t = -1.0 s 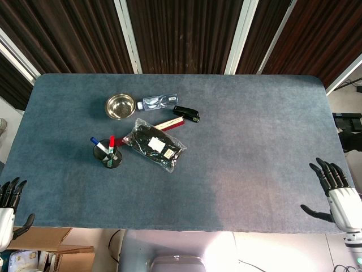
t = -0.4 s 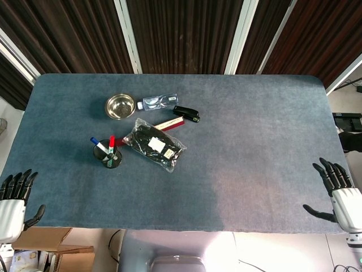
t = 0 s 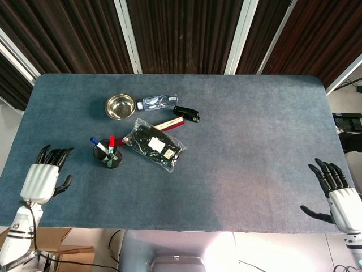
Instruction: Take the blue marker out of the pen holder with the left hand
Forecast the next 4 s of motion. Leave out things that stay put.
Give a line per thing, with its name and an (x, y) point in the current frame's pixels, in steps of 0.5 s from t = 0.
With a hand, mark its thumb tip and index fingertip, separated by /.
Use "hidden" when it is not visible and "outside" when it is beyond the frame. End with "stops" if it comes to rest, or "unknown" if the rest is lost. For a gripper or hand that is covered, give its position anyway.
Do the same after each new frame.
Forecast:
blue-capped marker: (104, 148) (104, 148) (104, 148) (102, 146) (95, 145) (108, 145) (142, 146) hidden (195, 147)
red-capped marker: (111, 151) (111, 151) (111, 151) (111, 150) (105, 147) hidden (104, 147) stops
left robot hand: (71, 176)/(74, 148) (92, 146)/(94, 126) (97, 152)/(98, 133) (96, 147)/(94, 137) (94, 147)/(92, 140) (110, 149)/(109, 140) (145, 150)/(147, 140) (167, 154)/(171, 142) (162, 154)/(169, 129)

